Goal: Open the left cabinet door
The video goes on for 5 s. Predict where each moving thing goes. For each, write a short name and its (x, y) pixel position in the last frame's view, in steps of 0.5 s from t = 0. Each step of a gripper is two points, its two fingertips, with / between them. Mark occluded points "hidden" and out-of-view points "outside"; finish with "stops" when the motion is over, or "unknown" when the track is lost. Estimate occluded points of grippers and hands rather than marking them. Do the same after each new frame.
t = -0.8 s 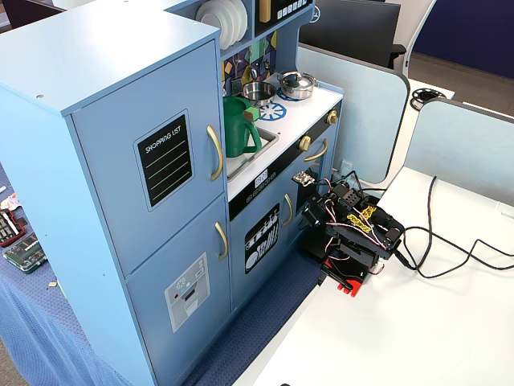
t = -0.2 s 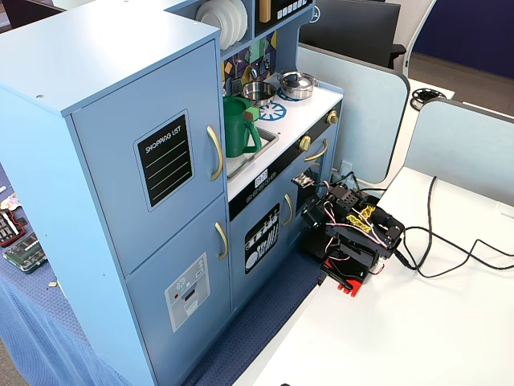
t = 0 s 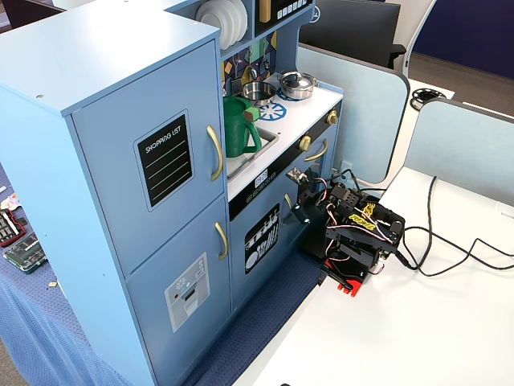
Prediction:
blue cabinet door with shopping list: (159, 154) (159, 154) (159, 154) (160, 155) (168, 160) (174, 164) (174, 164) (182, 171) (187, 179) stops
black robot gripper: (284, 223)/(283, 225) (256, 192)/(255, 198) (239, 171)/(237, 183) (223, 157)/(223, 175) (223, 170)/(226, 190) (249, 174)/(254, 193) (245, 160)/(246, 177) (247, 183)/(251, 202) (261, 200)/(267, 220) (256, 186)/(259, 202) (302, 226)/(300, 229)

